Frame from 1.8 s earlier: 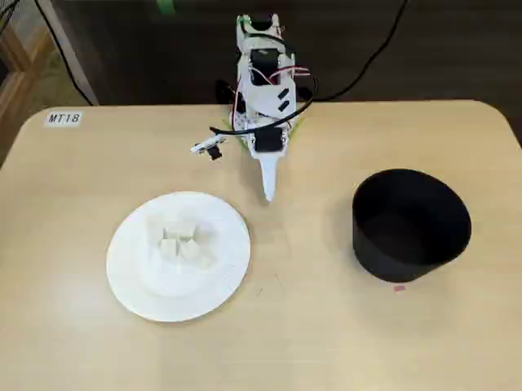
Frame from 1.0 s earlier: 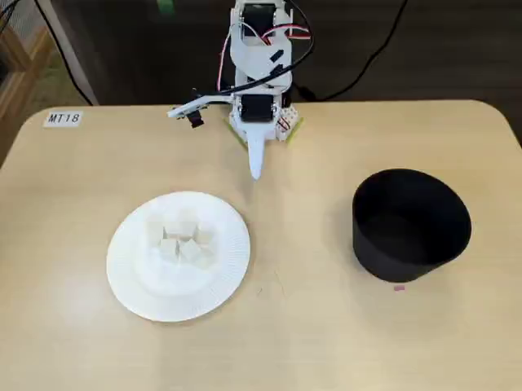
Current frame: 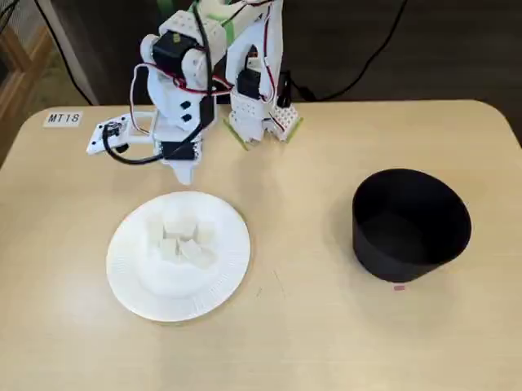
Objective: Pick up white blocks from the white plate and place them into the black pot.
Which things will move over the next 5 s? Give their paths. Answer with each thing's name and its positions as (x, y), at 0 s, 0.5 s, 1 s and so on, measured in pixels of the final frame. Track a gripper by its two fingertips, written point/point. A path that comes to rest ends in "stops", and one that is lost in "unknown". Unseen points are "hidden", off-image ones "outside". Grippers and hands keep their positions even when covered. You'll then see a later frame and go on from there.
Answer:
white block: (168, 248) (168, 248) (168, 248) (168, 248) (168, 248) (166, 251) (198, 217) (318, 208) (415, 209) (420, 241) (421, 242)
white robot gripper: (186, 185)/(188, 181) (172, 217)/(177, 200) (173, 246)/(177, 222) (164, 259)/(170, 232) (167, 268)/(172, 241) (162, 263)/(170, 244) (193, 226)/(203, 219) (324, 215)/(318, 215) (423, 205)/(405, 209) (342, 205)/(338, 204) (192, 199)/(203, 191)

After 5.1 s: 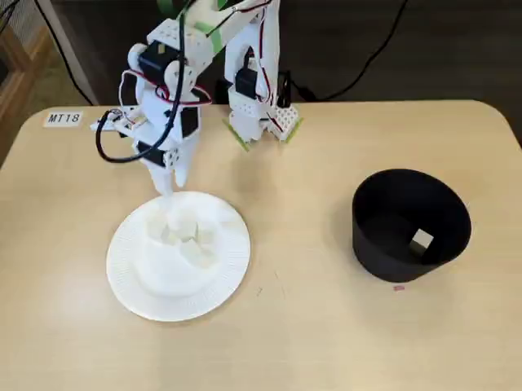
white block: (157, 226) (157, 226) (157, 226) (145, 235) (167, 241) (398, 179) (400, 178) (399, 207) (399, 235) (399, 257) (399, 257)
white robot gripper: (167, 196)/(182, 187) (140, 242)/(167, 212) (139, 247)/(167, 222) (135, 249)/(153, 234) (154, 251)/(175, 244) (417, 181)/(394, 187) (404, 177)/(385, 181) (343, 181)/(331, 181) (281, 184)/(276, 182) (229, 187)/(230, 183) (216, 191)/(220, 188)

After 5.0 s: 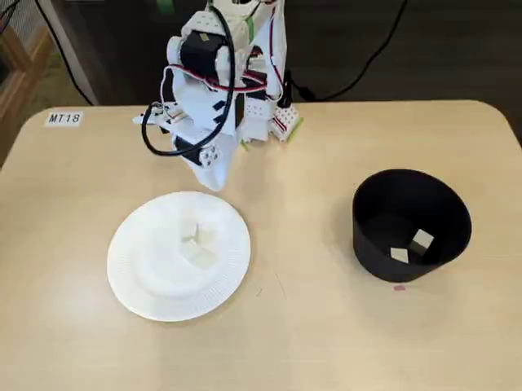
white block: (190, 250) (190, 250) (190, 250) (190, 253) (178, 272) (134, 267) (388, 198) (433, 186) (414, 204) (390, 250) (368, 235)
white robot gripper: (216, 191)/(220, 188) (183, 238)/(209, 215) (170, 263)/(204, 231) (175, 268)/(203, 244) (163, 285)/(187, 265) (112, 278)/(145, 270) (406, 198)/(385, 210) (455, 187)/(428, 198) (435, 195)/(413, 202) (402, 198)/(376, 201) (227, 196)/(227, 192)

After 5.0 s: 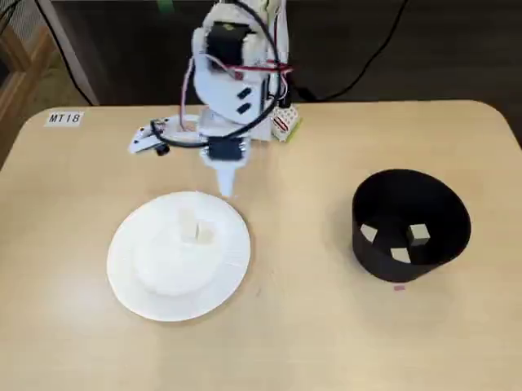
white block: (400, 257) (400, 257) (400, 257) (400, 257) (400, 257) (400, 257) (400, 257) (400, 257) (391, 255) (381, 253) (378, 253)
white block: (188, 231) (188, 231) (188, 231) (188, 231) (188, 231) (174, 238) (198, 212) (376, 195) (412, 215) (403, 243) (401, 248)
white robot gripper: (227, 196)/(227, 192) (210, 207)/(212, 200) (192, 242)/(196, 218) (187, 249)/(192, 223) (184, 252)/(190, 226) (166, 252)/(179, 234) (185, 220)/(204, 214) (386, 197)/(374, 203) (414, 192)/(400, 197) (388, 192)/(382, 192) (265, 120)/(265, 116)

